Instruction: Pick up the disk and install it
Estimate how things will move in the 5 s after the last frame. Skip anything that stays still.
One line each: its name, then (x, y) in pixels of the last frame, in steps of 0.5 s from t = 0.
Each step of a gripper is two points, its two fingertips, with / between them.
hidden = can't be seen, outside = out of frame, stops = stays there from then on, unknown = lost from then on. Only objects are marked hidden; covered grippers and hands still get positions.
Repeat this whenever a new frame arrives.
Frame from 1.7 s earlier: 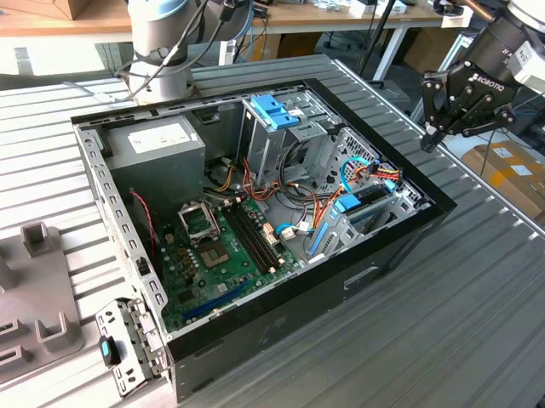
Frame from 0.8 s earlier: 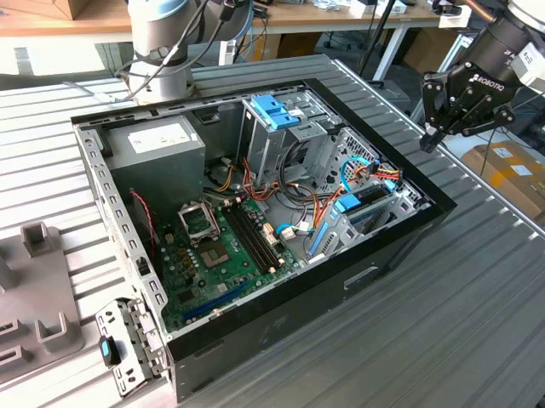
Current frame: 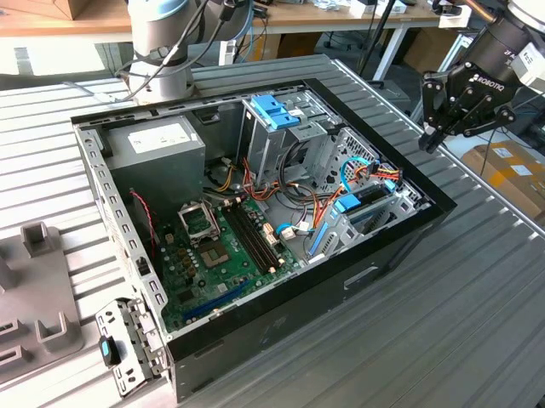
gripper: (422, 144)/(429, 146) (416, 141)/(436, 148) (415, 141)/(436, 148) (415, 141)/(436, 148) (415, 141)/(435, 149) (414, 141)/(435, 149) (413, 141)/(434, 149) (411, 142)/(431, 150) (410, 145)/(430, 152) stops

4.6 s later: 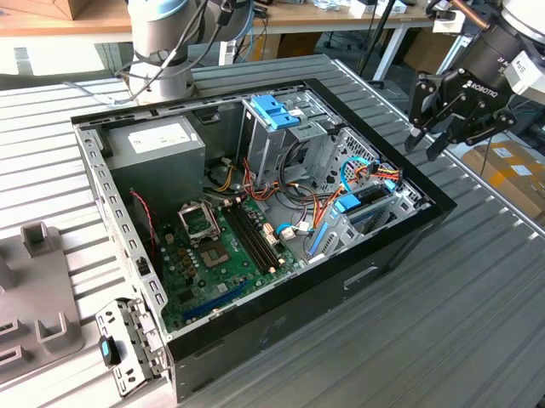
gripper: (409, 146)/(430, 153) (409, 147)/(429, 154) (408, 147)/(429, 155) (408, 148)/(429, 155) (407, 149)/(428, 156) (407, 149)/(427, 157) (406, 150)/(427, 158) (406, 151)/(426, 158) (405, 152)/(426, 159) (401, 156)/(422, 163) (401, 156)/(421, 164)

